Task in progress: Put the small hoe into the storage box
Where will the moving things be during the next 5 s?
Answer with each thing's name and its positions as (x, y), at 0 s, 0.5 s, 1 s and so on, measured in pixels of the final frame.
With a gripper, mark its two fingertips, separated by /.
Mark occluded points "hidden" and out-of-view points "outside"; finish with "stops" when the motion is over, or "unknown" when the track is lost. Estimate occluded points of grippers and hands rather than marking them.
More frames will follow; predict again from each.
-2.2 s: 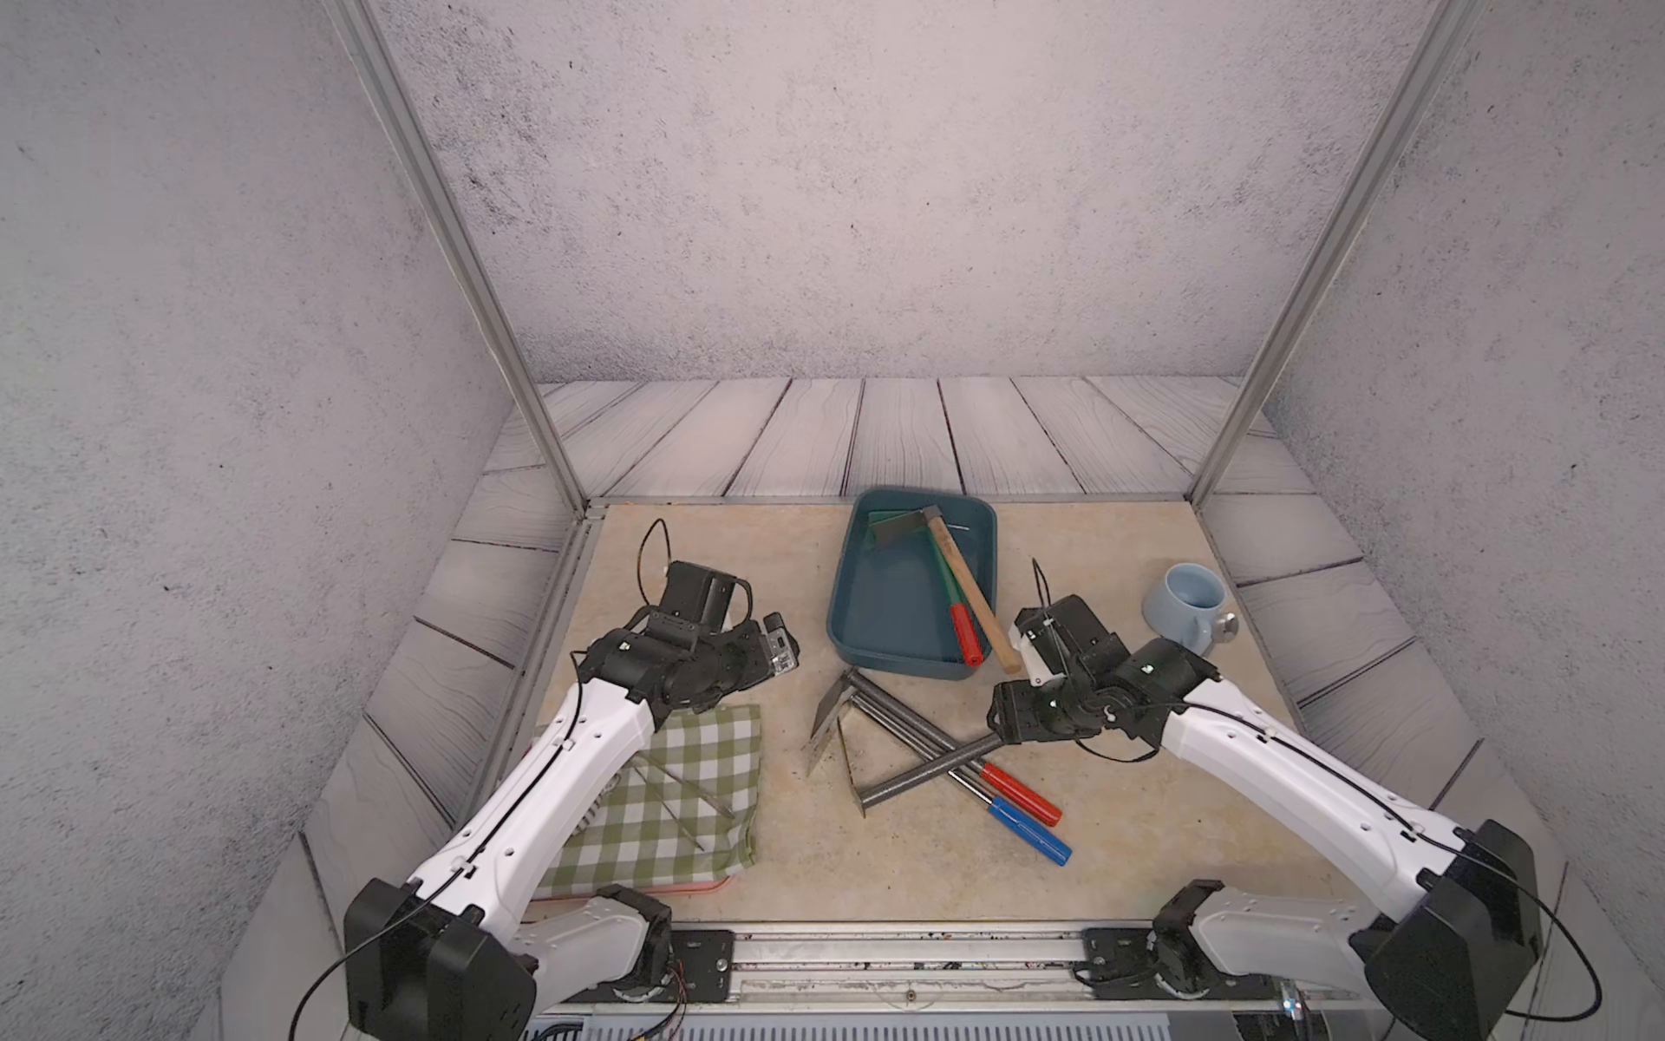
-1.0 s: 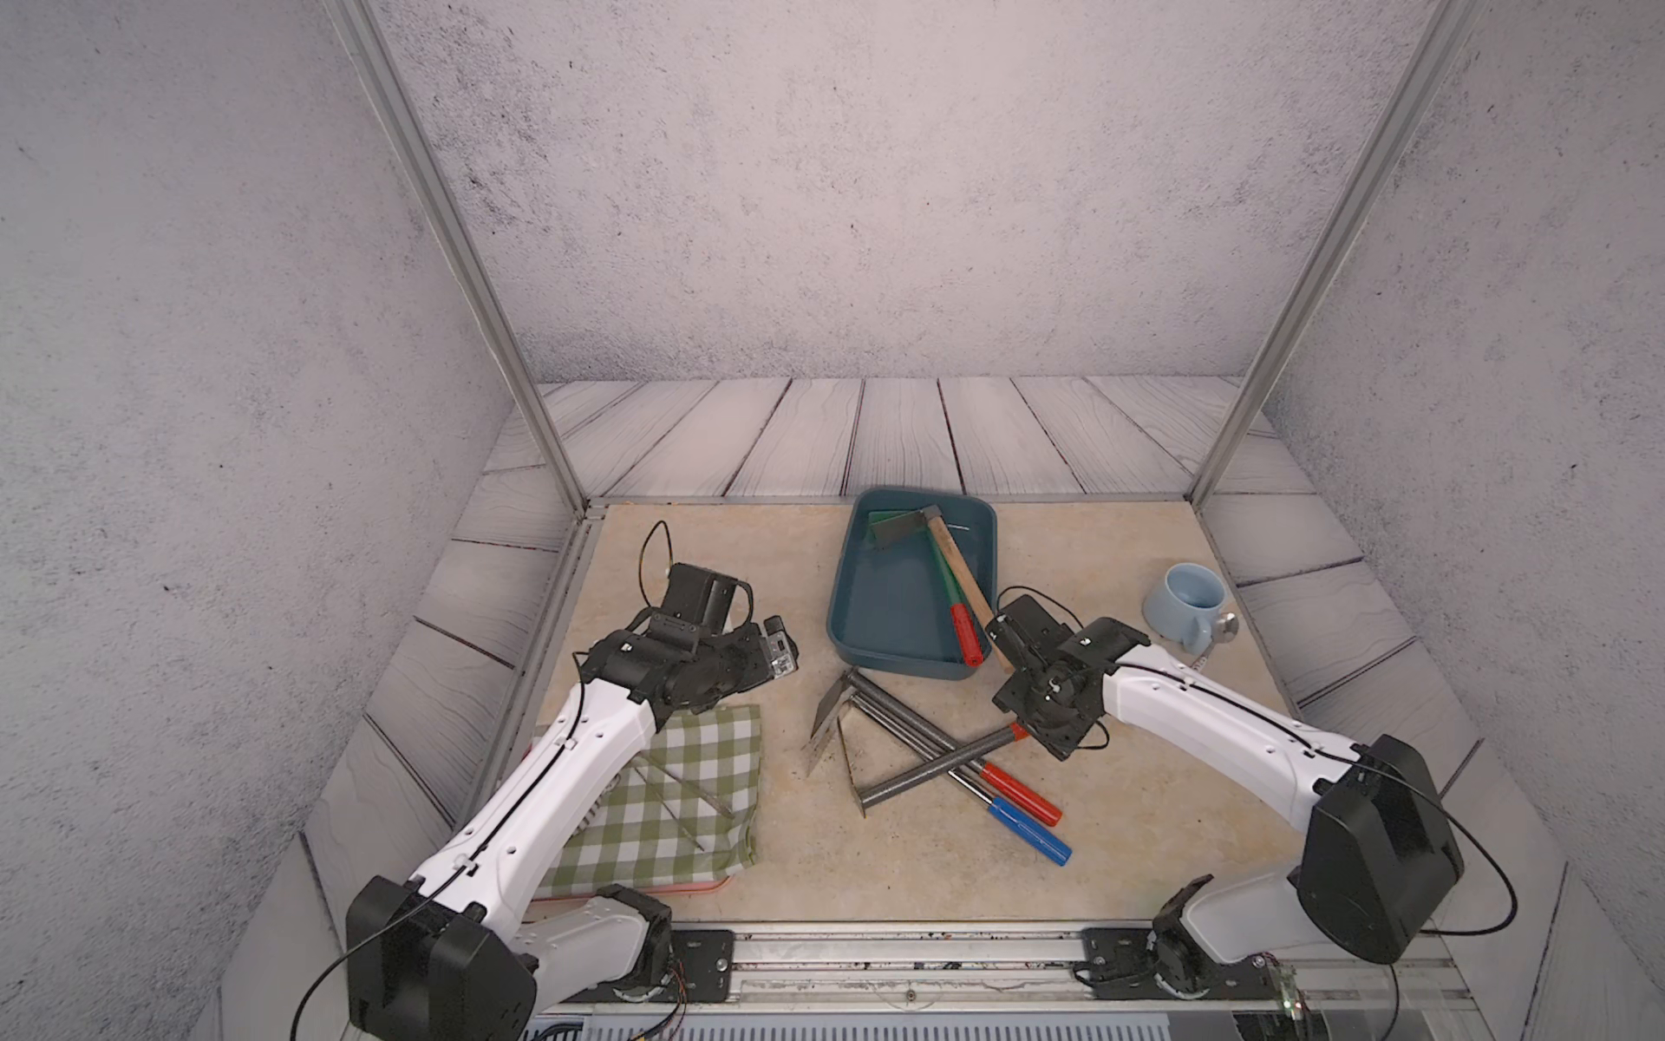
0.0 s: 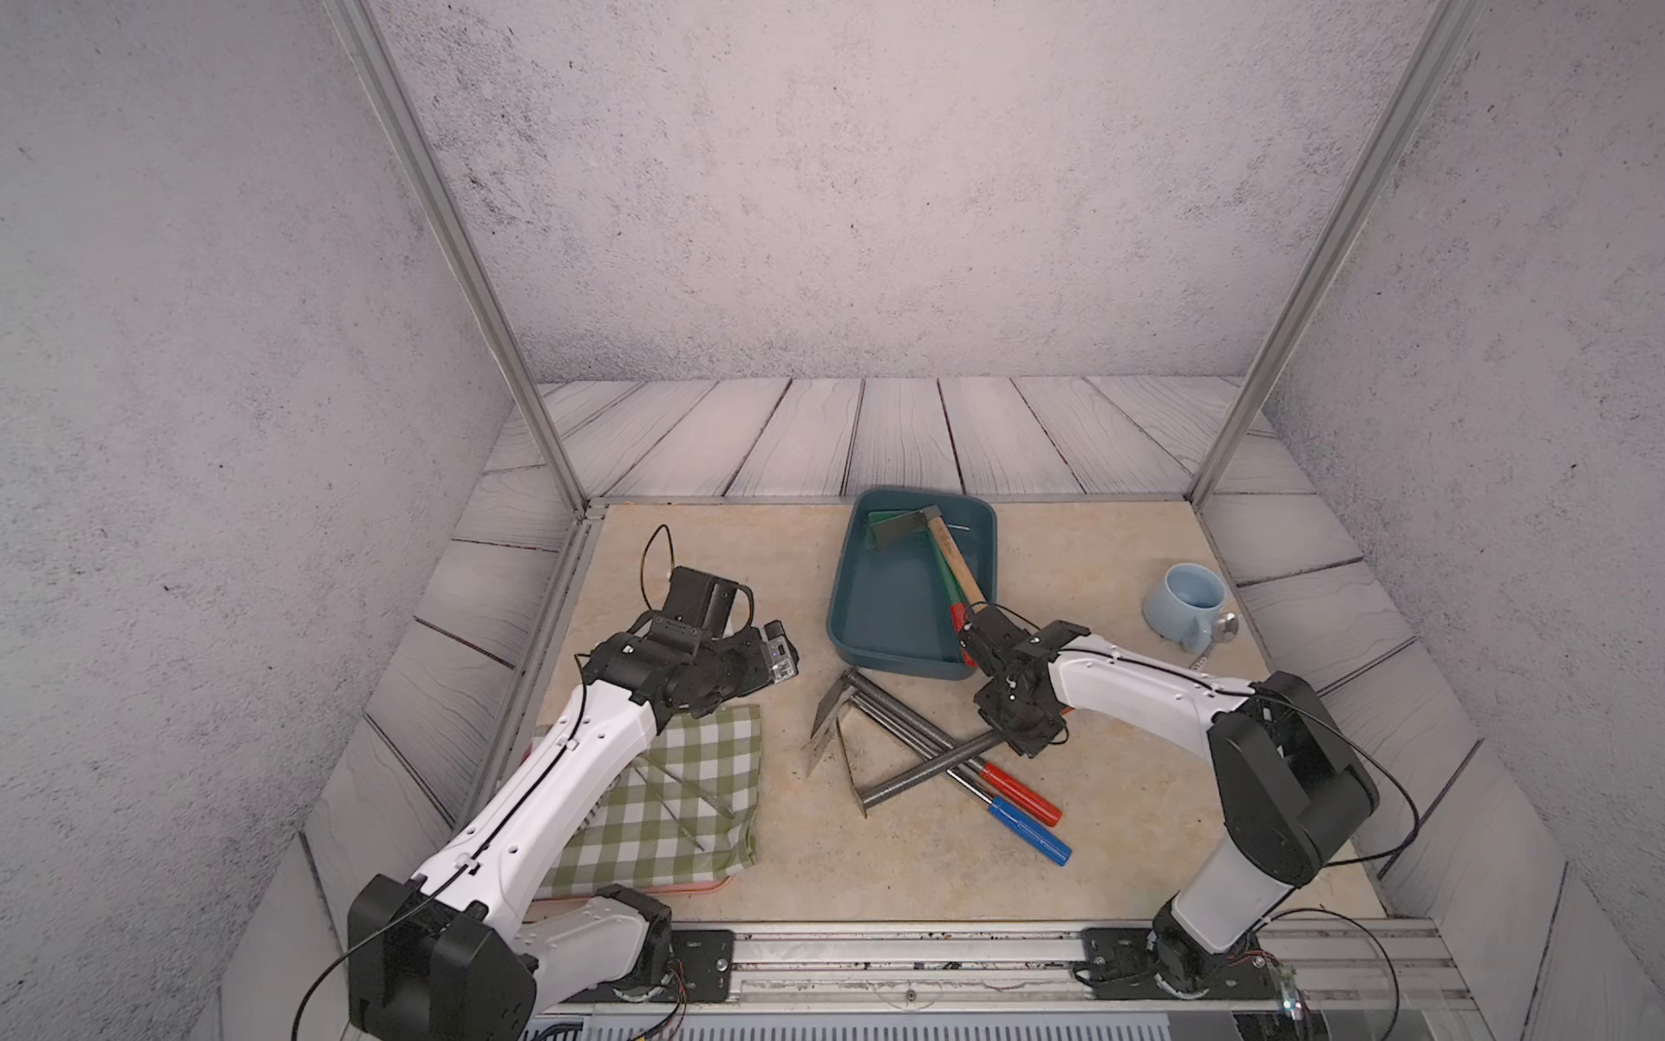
dark hoe with red grip: (950, 757) (952, 770) (952, 770) (952, 770) (952, 770) (952, 770) (947, 767) (952, 750) (990, 734) (1010, 711) (1005, 647)
robot's left gripper: (733, 685)/(796, 657) (733, 685)/(796, 657) (735, 685)/(797, 657) (735, 686)/(797, 658) (721, 684)/(785, 659) (721, 693)/(785, 668) (722, 693)/(787, 668) (724, 694)/(789, 670) (732, 695)/(796, 674) (755, 688)/(815, 664) (768, 684)/(822, 660)
robot's right gripper: (1002, 724)/(1019, 741) (999, 725)/(1012, 739) (994, 710)/(1024, 739) (966, 728)/(998, 756) (926, 773)/(957, 799) (917, 785)/(944, 808) (919, 791)/(932, 802) (927, 777)/(940, 788) (966, 778)/(979, 790) (979, 748)/(992, 760) (969, 687)/(982, 697)

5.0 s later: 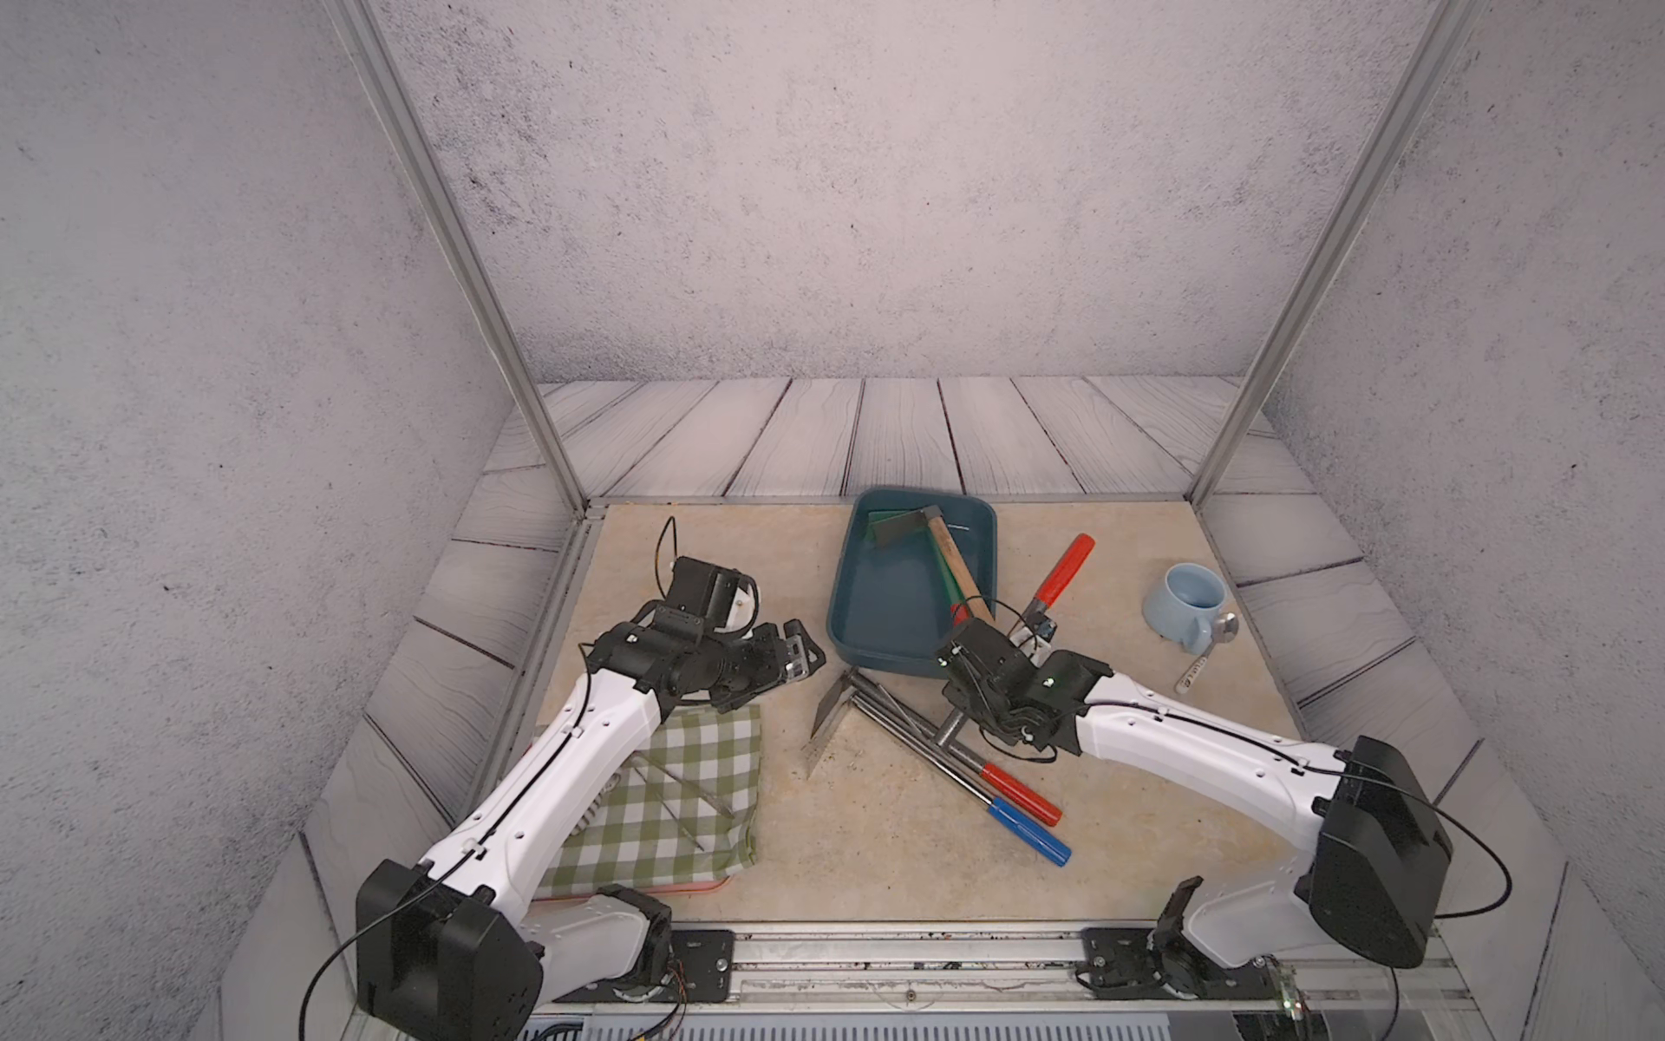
dark hoe with red grip: (1004, 643) (983, 612) (968, 611) (949, 616) (936, 599) (906, 577) (890, 577) (886, 578) (882, 571) (877, 562) (875, 558)
robot's left gripper: (769, 684)/(824, 659) (792, 676)/(842, 646) (808, 669)/(852, 633) (789, 591)/(848, 576) (811, 553)/(868, 539) (831, 503)/(883, 487) (843, 502)/(882, 487) (850, 491)/(865, 485) (850, 486)/(862, 481) stops
robot's right gripper: (967, 684)/(980, 694) (958, 660)/(973, 666) (953, 653)/(967, 659) (931, 667)/(945, 670) (930, 646)/(943, 642) (912, 628)/(924, 620) (895, 624)/(907, 616) (894, 627)/(904, 618) (891, 623)/(901, 614) (888, 613)/(899, 604) (886, 609)/(925, 587)

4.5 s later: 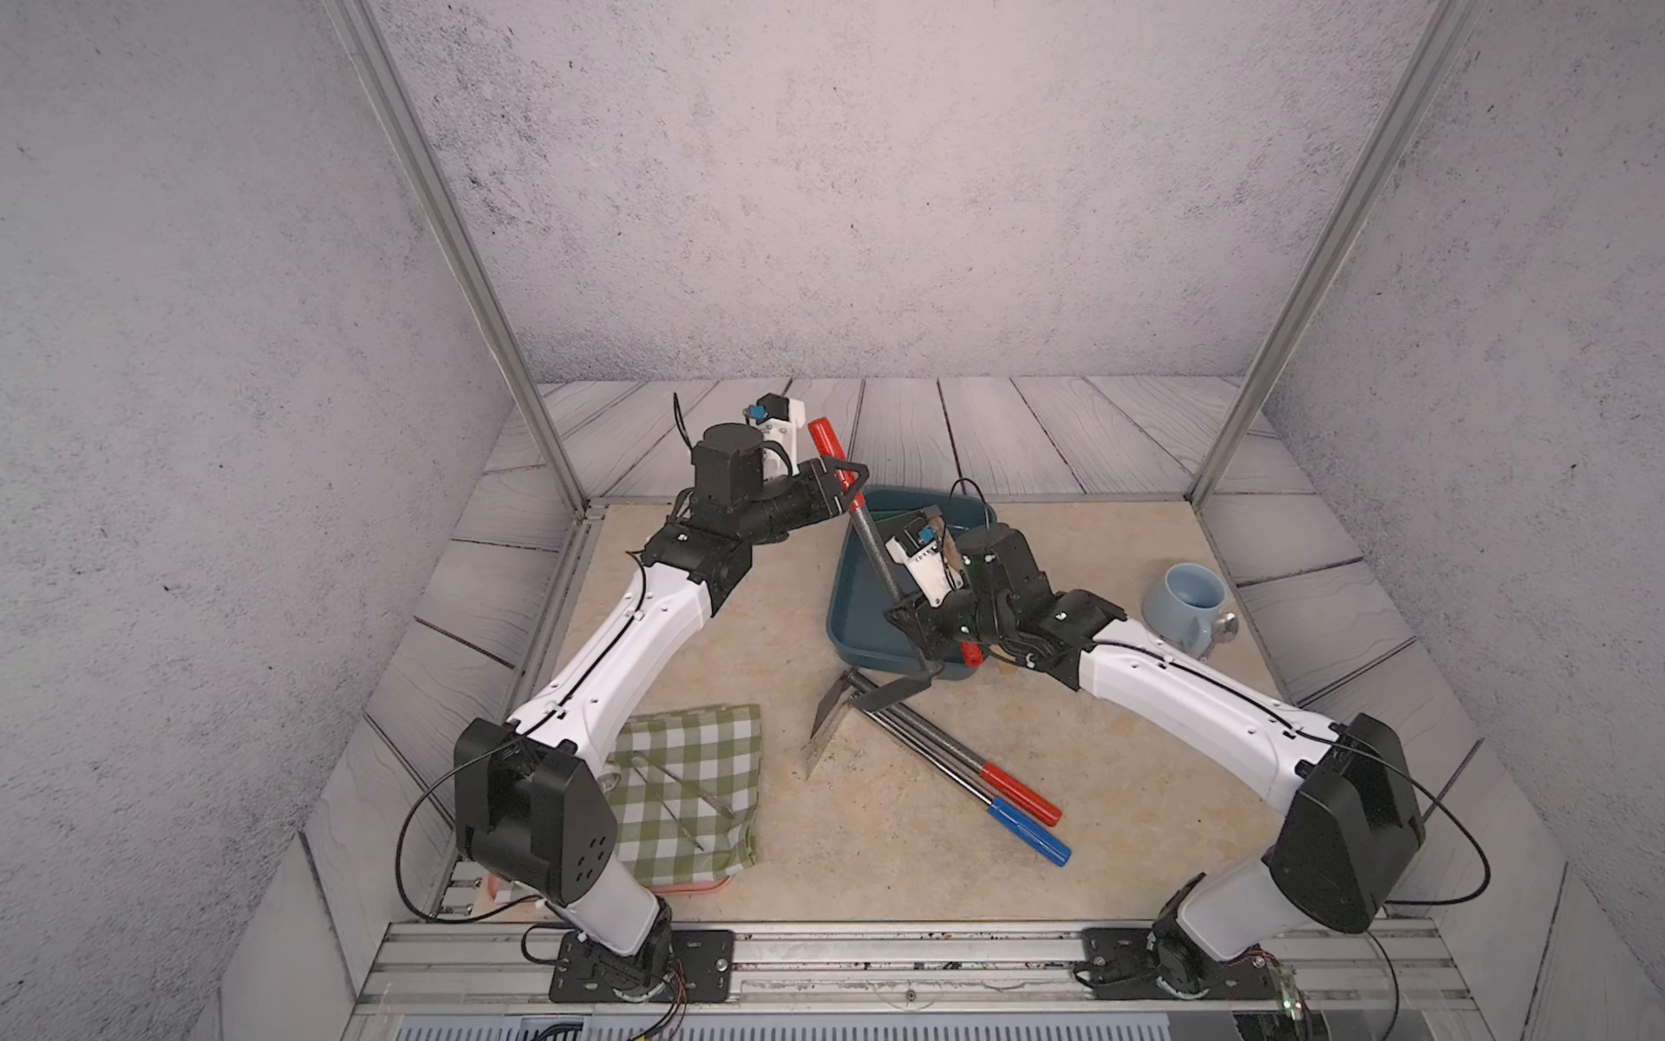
dark hoe with red grip: (877, 562) (875, 558) (860, 551) (851, 549) (856, 565) (879, 583) (890, 599) (894, 598) (903, 594) (902, 583) (901, 573)
robot's left gripper: (853, 475)/(865, 470) (857, 475)/(870, 472) (848, 461)/(864, 462) (870, 471)/(886, 479) (897, 502)/(910, 519) (935, 548)/(944, 569) (957, 575)/(963, 597) (963, 572)/(969, 593) (977, 588)/(980, 610) (975, 597)/(976, 618) (968, 585)/(971, 604)
robot's right gripper: (888, 613)/(899, 604) (886, 609)/(925, 587) (917, 583)/(956, 579) (900, 555)/(905, 593) (895, 532)/(885, 588) (890, 541)/(876, 594) (889, 555)/(876, 606) (888, 557)/(875, 603) (877, 565)/(871, 592) (874, 560)/(869, 581) (867, 547)/(864, 565)

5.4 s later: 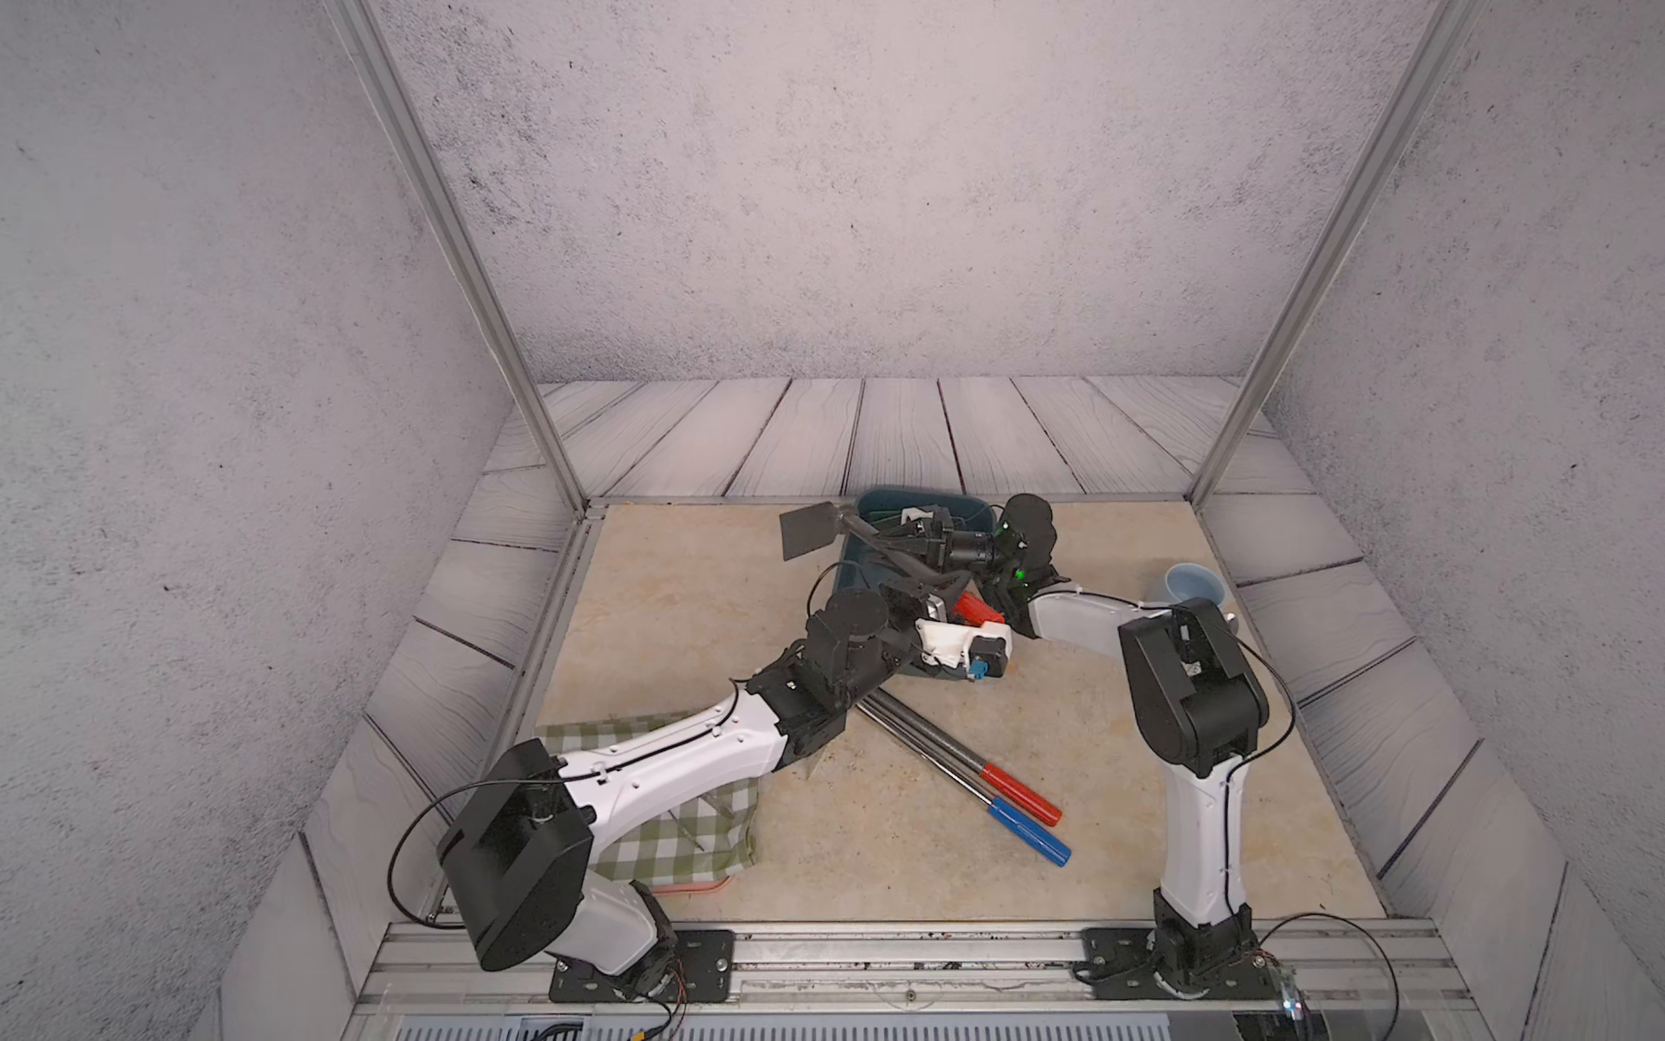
dark hoe with red grip: (900, 565) (904, 543) (925, 533) (940, 553) (944, 560) (948, 568) (946, 575) (940, 579) (935, 588) stops
robot's left gripper: (966, 574)/(969, 592) (962, 564)/(967, 587) (954, 546)/(967, 588) (916, 547)/(935, 588) (866, 541)/(900, 579) (832, 544)/(876, 580) (826, 554)/(870, 586) stops
robot's right gripper: (869, 539)/(868, 555) (885, 527)/(883, 541) (908, 510)/(906, 524) (918, 528)/(918, 540) (920, 537)/(922, 548) (930, 539)/(933, 549) (927, 560)/(930, 570) (916, 557)/(920, 567) (919, 565)/(933, 585) (947, 542)/(973, 558) (968, 582)/(1001, 589)

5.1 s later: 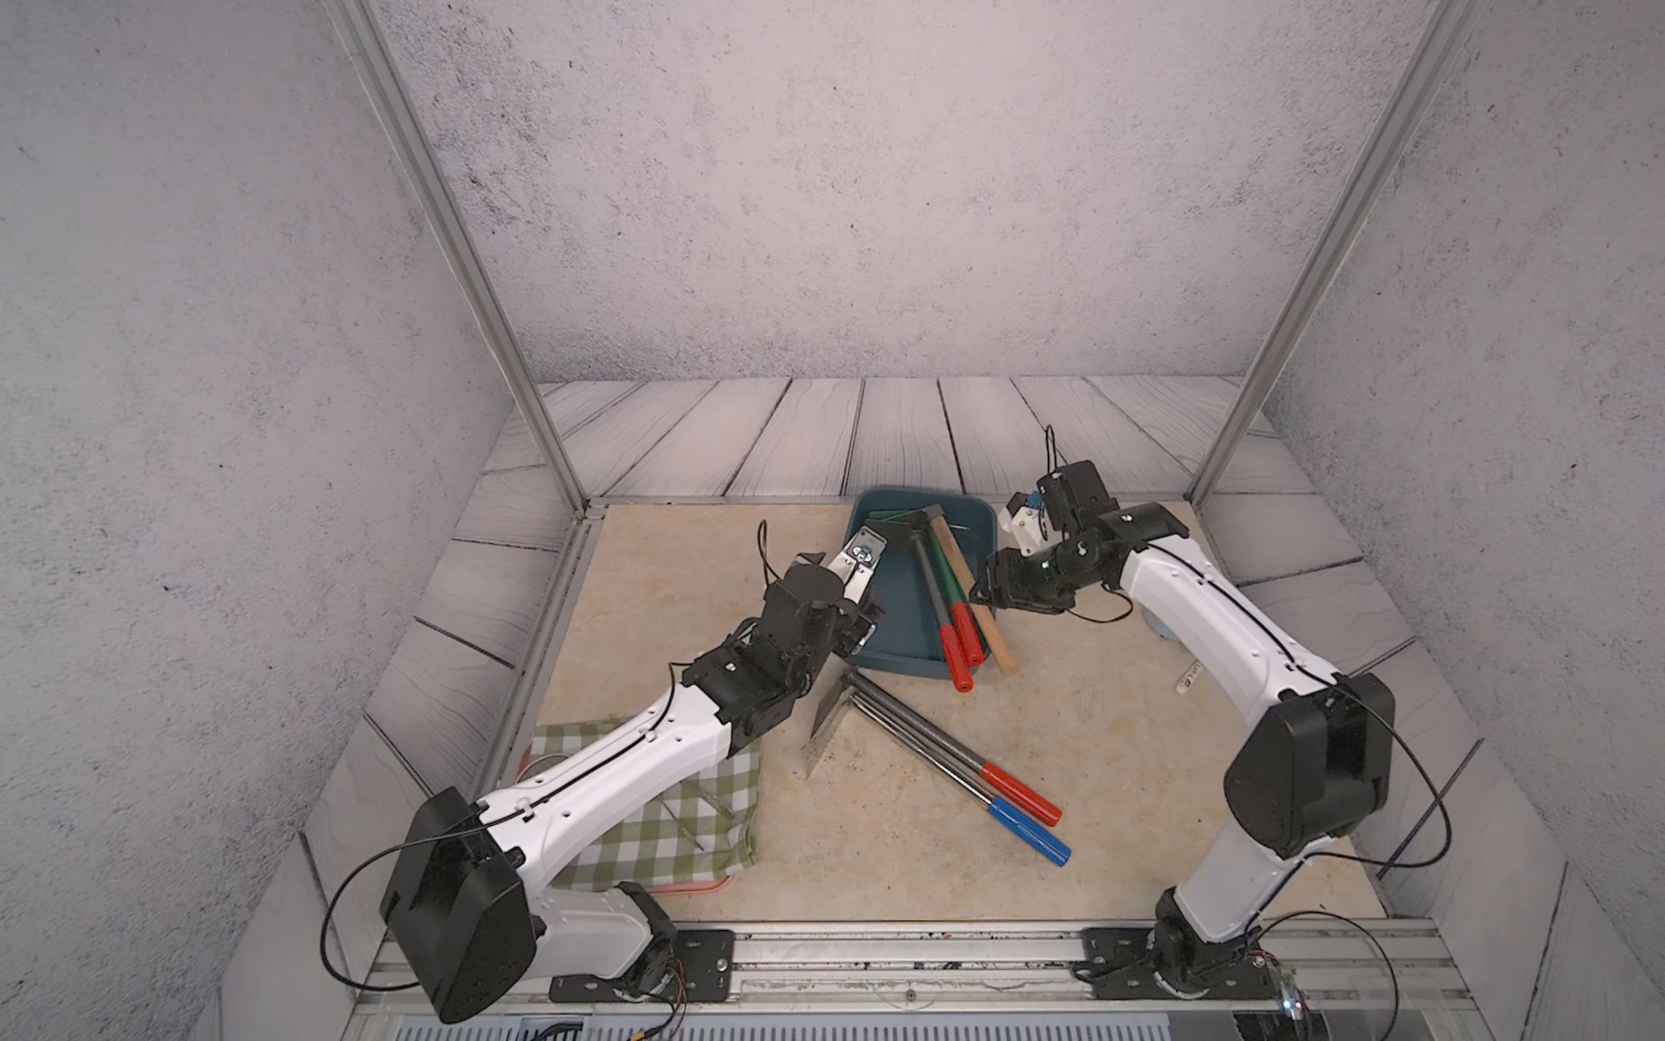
steel hoe with blue grip: (937, 765) (937, 765) (937, 765) (937, 765) (937, 765) (937, 765) (937, 768) (934, 773) (942, 758) (941, 739) (934, 725)
robot's left gripper: (822, 558)/(870, 588) (815, 560)/(865, 587) (770, 588)/(822, 607) (731, 588)/(788, 600) stops
robot's right gripper: (972, 598)/(1005, 603) (977, 654)/(1009, 649) (964, 714)/(996, 699) (952, 756)/(980, 737) (933, 778)/(957, 758) (931, 785)/(954, 767) (933, 782)/(948, 770) (934, 780)/(946, 771) (944, 760)/(954, 749) (939, 741)/(949, 730) (933, 729)/(944, 717)

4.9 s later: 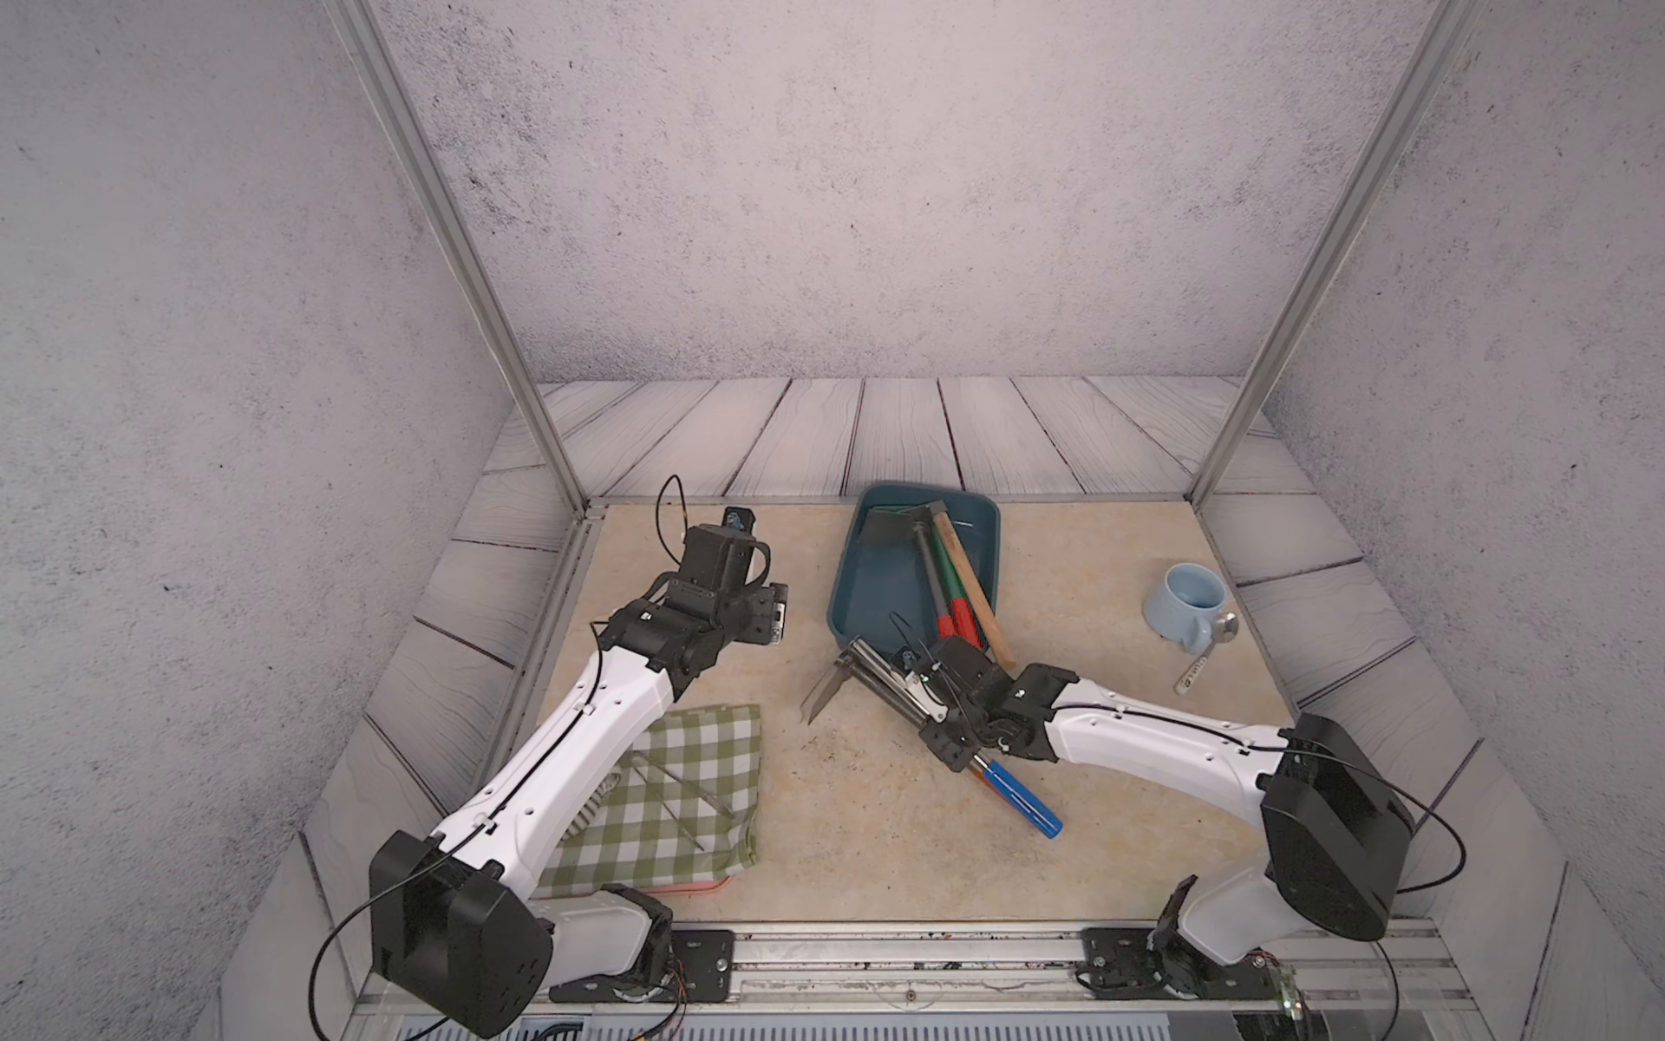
steel hoe with blue grip: (937, 729) (924, 710) (924, 677) (924, 646) (925, 616) (927, 605) (928, 596) stops
robot's right gripper: (934, 731)/(944, 719) (922, 711)/(933, 700) (923, 677)/(935, 667) (924, 646)/(937, 638) (926, 615)/(939, 609) (932, 593)/(946, 590) (928, 593)/(942, 592) (926, 596)/(939, 598) (924, 601)/(937, 603) (922, 599)/(935, 601) (942, 592)/(956, 592)

